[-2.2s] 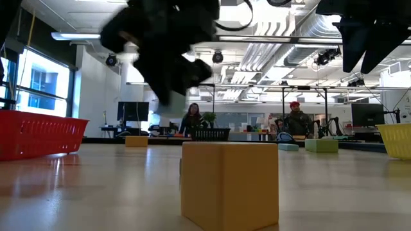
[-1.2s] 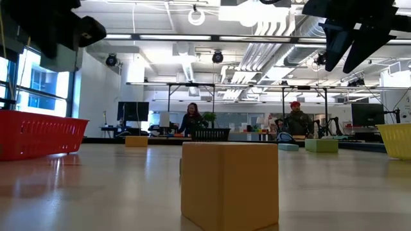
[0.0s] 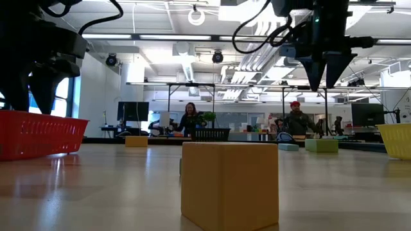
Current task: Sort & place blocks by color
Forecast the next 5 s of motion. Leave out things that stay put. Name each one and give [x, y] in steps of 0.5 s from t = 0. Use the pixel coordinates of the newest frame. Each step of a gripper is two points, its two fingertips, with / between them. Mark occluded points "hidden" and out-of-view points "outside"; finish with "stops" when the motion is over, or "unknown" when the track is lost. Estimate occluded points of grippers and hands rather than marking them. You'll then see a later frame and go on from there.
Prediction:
green block: [325, 146] [325, 146] [325, 146] [325, 146] [326, 146] [328, 146] [330, 146] [313, 137] [262, 112] [221, 93] [211, 105]
robot's left gripper: [46, 115]/[25, 116] [39, 114]/[16, 112] [44, 97]/[19, 89] [46, 94]/[21, 85] [45, 94]/[21, 85] [45, 94]/[21, 85] [45, 94]/[21, 85] [53, 94]/[30, 86] [73, 91]/[53, 89] [89, 85]/[75, 88] [108, 71]/[103, 79]
robot's right gripper: [316, 92]/[329, 89] [311, 101]/[323, 98] [317, 107]/[318, 106] [336, 131]/[329, 128] [331, 146]/[325, 142] [329, 149]/[325, 146] [332, 153]/[329, 151] [316, 146]/[316, 145] [249, 113]/[250, 113] [211, 89]/[212, 89] [203, 107]/[204, 107]

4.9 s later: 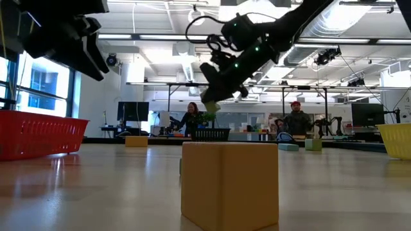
green block: [211, 103] [212, 113] [213, 119] hidden hidden hidden hidden hidden hidden hidden hidden
robot's left gripper: [108, 72]/[102, 79] [117, 74]/[115, 82] [119, 80]/[119, 87] [118, 82]/[118, 89] [117, 84]/[116, 90] [116, 87]/[114, 92] [117, 87]/[114, 92] [118, 86]/[115, 92] [116, 89]/[113, 95] stops
robot's right gripper: [203, 103]/[204, 103] [204, 115]/[206, 115] [204, 114]/[210, 116] [203, 96]/[210, 100] [231, 94]/[237, 97] [248, 107]/[255, 111] [268, 116]/[277, 118] [277, 119]/[288, 120] [280, 135]/[293, 135] [282, 144]/[295, 143] [284, 144]/[296, 143]

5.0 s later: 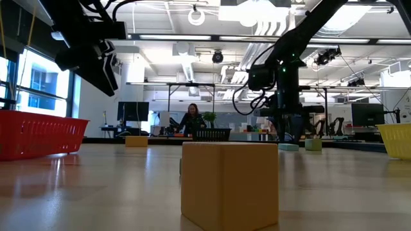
flat light blue block: [288, 147] [290, 147] [285, 142] [256, 114] [220, 81] [197, 47] [184, 18] [180, 5] [181, 8] [181, 15] [175, 24]
robot's left gripper: [116, 89]/[113, 95] [116, 89]/[113, 95] [122, 87]/[119, 92] [139, 79]/[135, 81] [159, 59]/[155, 52] [167, 39]/[159, 23] [173, 23]/[166, 0] [184, 3]/outside [184, 3]/outside [181, 16]/[179, 7] [174, 24]/[172, 15]
robot's right gripper: [284, 144]/[296, 143] [288, 155]/[299, 154] [281, 144]/[288, 143] [254, 116]/[260, 118] [218, 87]/[223, 91] [197, 53]/[201, 60] [181, 16]/[184, 24] [175, 2]/[178, 11] [175, 6]/[179, 16] [178, 14]/[182, 23] [179, 18]/[184, 28]

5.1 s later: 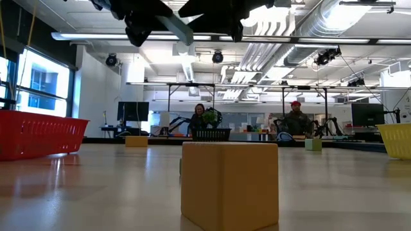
flat light blue block: [174, 26] [133, 46] [68, 64] [16, 79] [4, 89] hidden hidden hidden hidden hidden hidden
robot's left gripper: [173, 25]/[171, 17] [139, 47]/[138, 40] [71, 66]/[70, 59] [14, 89]/[12, 83] outside [7, 105]/outside [72, 92]/[68, 87] [130, 79]/[130, 79] [151, 75]/[154, 76] [144, 103]/[146, 105] [141, 117]/[141, 119]
robot's right gripper: [179, 15]/[184, 28] [180, 20]/[189, 37] [184, 28]/[192, 44] [184, 28]/[192, 44] [184, 28]/[192, 44] [184, 28]/[192, 44] [184, 28]/[192, 44] [184, 29]/[192, 44] [185, 31]/[194, 46] [186, 33]/[195, 48] [188, 36]/[197, 52]

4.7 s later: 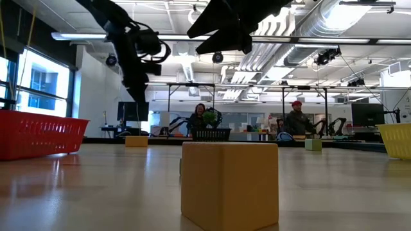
orange rectangular block: [136, 141] [136, 141] [136, 141] [138, 138] [147, 120] [157, 103] [168, 83] [182, 66] [193, 56] [206, 61] [234, 82]
robot's left gripper: [143, 108]/[144, 110] [138, 125]/[137, 127] [131, 138]/[130, 140] [134, 143]/[133, 144] [133, 142]/[132, 141] [152, 112]/[149, 110] [167, 86]/[163, 85] [180, 73]/[176, 71] [194, 59]/[191, 56] [196, 59]/[192, 55] [184, 71]/[179, 69]
robot's right gripper: [188, 36]/[196, 51] [188, 37]/[197, 52] [188, 36]/[197, 52] [188, 36]/[197, 52] [188, 36]/[197, 53] [189, 38]/[197, 52] [191, 43]/[198, 52] [191, 43]/[198, 52] [194, 47]/[199, 54] [197, 51]/[200, 55] [224, 78]/[228, 82]

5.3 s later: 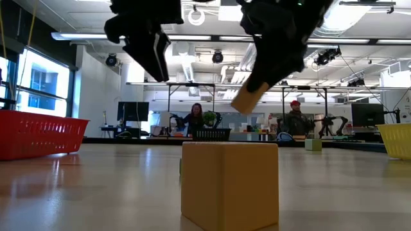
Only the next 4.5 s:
orange rectangular block: [250, 94] [307, 93] [342, 82] [379, 80] [401, 79] hidden hidden hidden hidden hidden
robot's left gripper: [167, 80]/[162, 81] [164, 81]/[158, 83] [164, 81]/[159, 83] [164, 81]/[159, 83] [163, 81]/[159, 83] [163, 81]/[159, 83] [163, 81]/[158, 83] [147, 87]/[136, 85] [137, 87]/[122, 82] [103, 94]/[79, 87]
robot's right gripper: [250, 92]/[254, 95] [306, 92]/[311, 92] [341, 80]/[348, 79] [382, 76]/[392, 75] outside outside outside [381, 94]/[406, 88] [354, 83]/[375, 78] [304, 58]/[320, 55]

